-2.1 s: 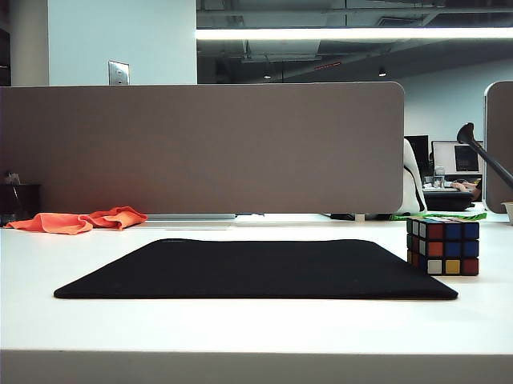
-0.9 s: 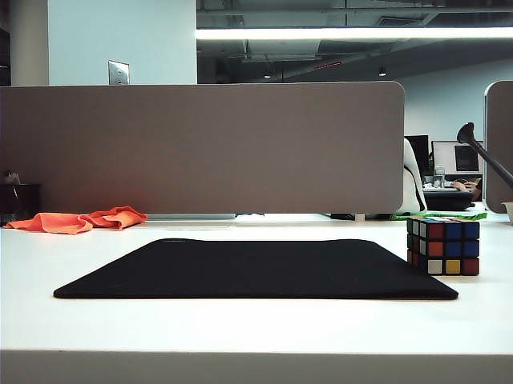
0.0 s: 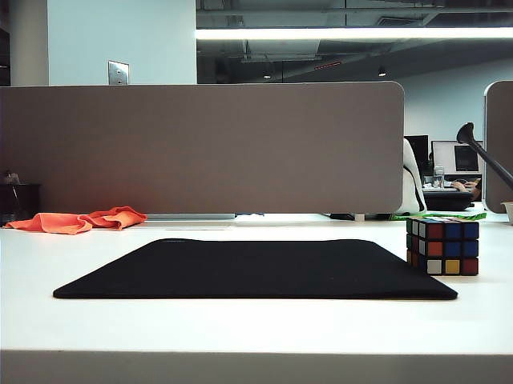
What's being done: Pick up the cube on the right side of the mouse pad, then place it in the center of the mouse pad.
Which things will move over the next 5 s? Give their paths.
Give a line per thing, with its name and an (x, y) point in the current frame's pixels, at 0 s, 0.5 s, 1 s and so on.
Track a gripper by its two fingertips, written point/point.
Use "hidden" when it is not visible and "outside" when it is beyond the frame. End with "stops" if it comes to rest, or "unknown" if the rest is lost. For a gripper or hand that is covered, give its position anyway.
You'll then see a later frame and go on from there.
robot's right gripper: outside (451, 140)/(498, 139) (397, 161)/(463, 164) (395, 205)/(462, 207) (396, 216)/(463, 218) (398, 243)/(465, 243) (400, 249)/(468, 248) (400, 250)/(467, 249) (407, 251)/(464, 251) (413, 253)/(460, 252) (413, 253)/(460, 252)

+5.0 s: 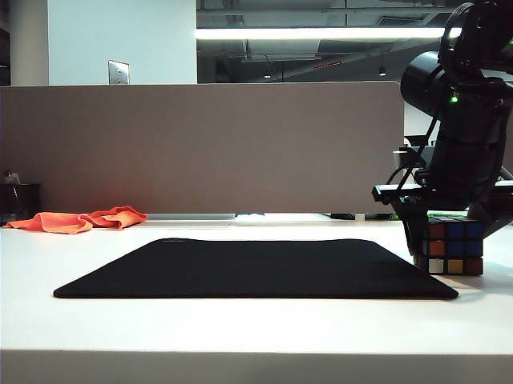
Rubik's cube: (446, 246) (427, 216) (363, 191) (295, 178) (249, 189) (248, 202) (267, 214) (268, 221) (262, 224) (260, 235) (260, 237)
robot's right gripper: (413, 253)/(460, 252) (397, 221)/(441, 221) (328, 194)/(368, 199) (267, 179)/(307, 186) (213, 193)/(255, 201) (223, 205)/(265, 210) (239, 207)/(280, 212) (244, 227)/(286, 229) (237, 233)/(278, 236) (232, 238)/(274, 241) (234, 239)/(278, 242)

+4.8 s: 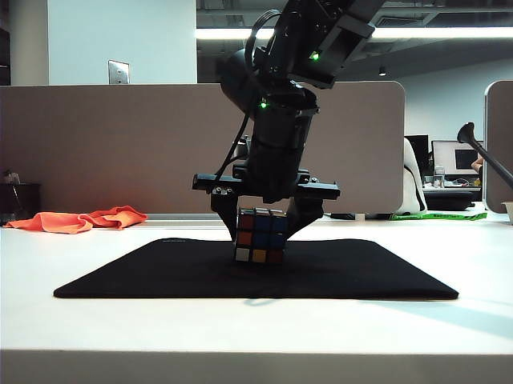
robot's right gripper: (233, 239)/(278, 242) (226, 216)/(279, 222) (264, 111)/(265, 112) (303, 56)/(304, 56) (386, 66)/(387, 66) (491, 48)/(493, 48) outside outside outside outside outside

